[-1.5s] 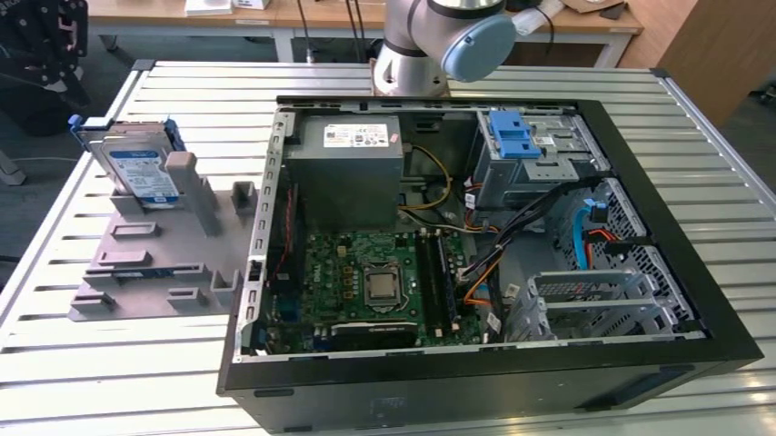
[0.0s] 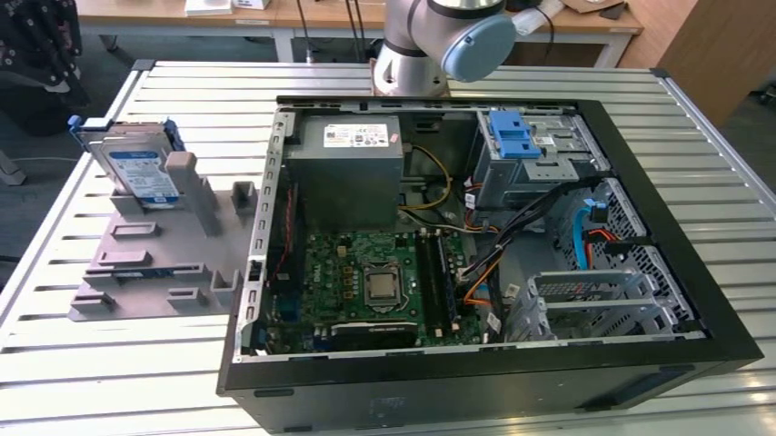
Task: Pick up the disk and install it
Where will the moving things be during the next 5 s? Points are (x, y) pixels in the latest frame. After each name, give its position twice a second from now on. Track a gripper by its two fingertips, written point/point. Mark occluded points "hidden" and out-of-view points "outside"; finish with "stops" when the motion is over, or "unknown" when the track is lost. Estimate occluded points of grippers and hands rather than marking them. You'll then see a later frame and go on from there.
gripper: (80, 105)/(79, 105) (79, 105)/(79, 105) (79, 105)/(79, 106) (79, 105)/(79, 106) (81, 106)/(80, 107) (81, 107)/(81, 107) (81, 106)/(81, 107) (83, 104)/(79, 109) (87, 99)/(75, 115) (93, 96)/(75, 121) (98, 100)/(78, 128)

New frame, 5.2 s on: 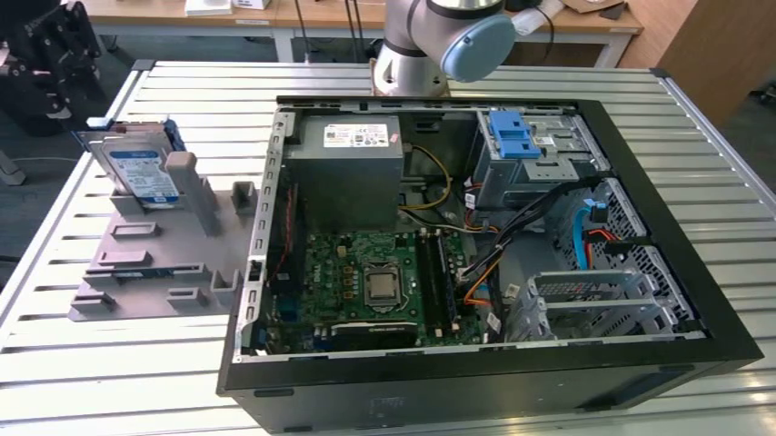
gripper: (99, 103)/(80, 130) (102, 107)/(83, 134) (103, 110)/(85, 137) (105, 114)/(88, 141) (106, 118)/(90, 145) (108, 122)/(91, 149) (110, 125)/(94, 152) (112, 128)/(97, 155) (114, 132)/(99, 158) stops

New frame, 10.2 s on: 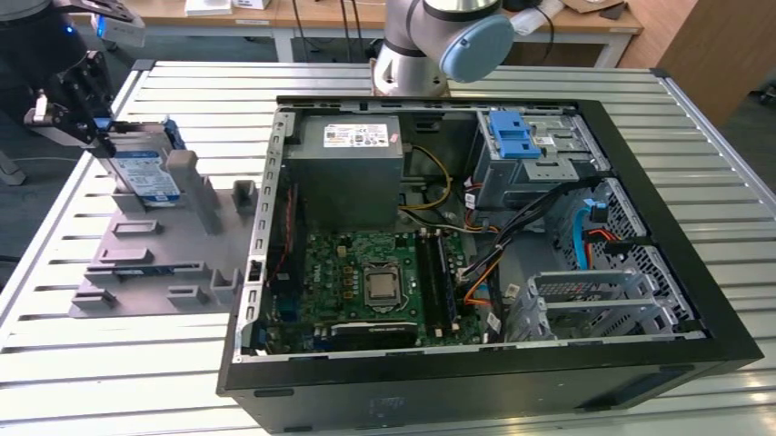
hard disk in blue caddy: (142, 163) (142, 163) (142, 163) (142, 163) (142, 163) (140, 162) (139, 158) (136, 154) (134, 151) (132, 147) (130, 145)
gripper: (113, 141)/(106, 156) (113, 141)/(105, 156) (114, 139)/(104, 158) (113, 141)/(105, 156) (113, 141)/(105, 156) (111, 139)/(103, 153) (109, 135)/(101, 150) (106, 131)/(98, 145) (104, 126)/(95, 141) (101, 121)/(92, 136) (99, 119)/(90, 133)

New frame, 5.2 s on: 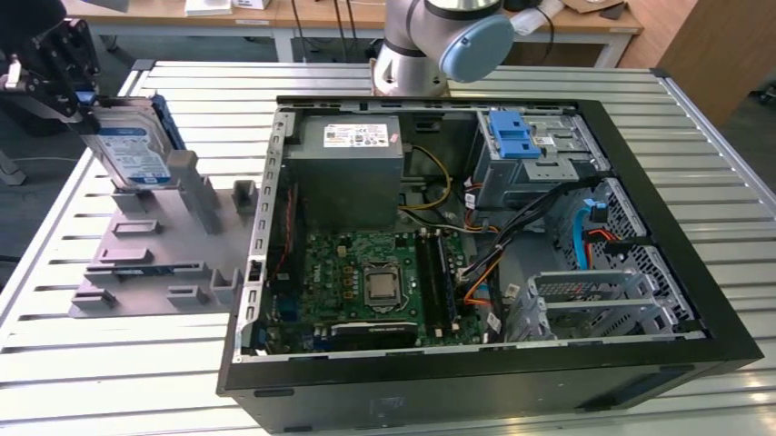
hard disk in blue caddy: (130, 144) (129, 142) (128, 140) (128, 138) (127, 137) (127, 135) (127, 133) (126, 132) stops
gripper: (99, 118)/(90, 133) (98, 117)/(89, 132) (96, 114)/(87, 129) (95, 112)/(85, 126) (94, 110)/(84, 125) (92, 108)/(83, 123) (92, 107)/(82, 122) (91, 105)/(81, 120) (90, 103)/(80, 118) stops

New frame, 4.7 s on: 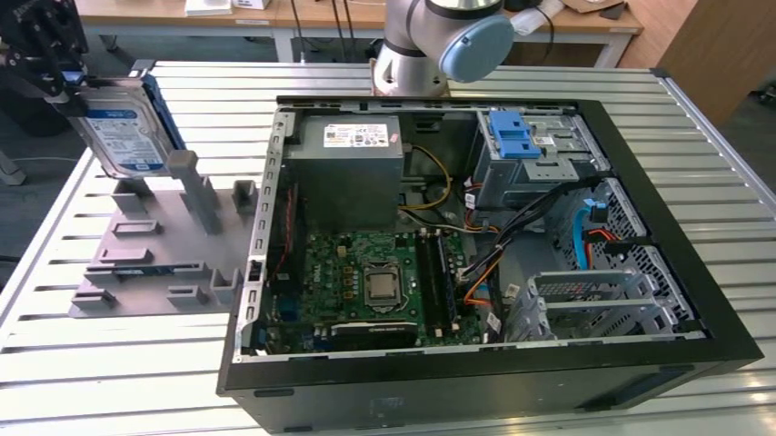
hard disk in blue caddy: (125, 127) (125, 126) (124, 125) (124, 124) (124, 122) (122, 119) (121, 116) (120, 114) (119, 110) (117, 106) (116, 104)
gripper: (88, 100)/(78, 115) (87, 100)/(77, 114) (87, 100)/(77, 114) (86, 99)/(77, 113) (84, 95)/(74, 110) (81, 90)/(71, 105) (80, 89)/(71, 104) (79, 86)/(69, 101) (76, 82)/(66, 97) (74, 78)/(63, 93) (71, 74)/(61, 89)

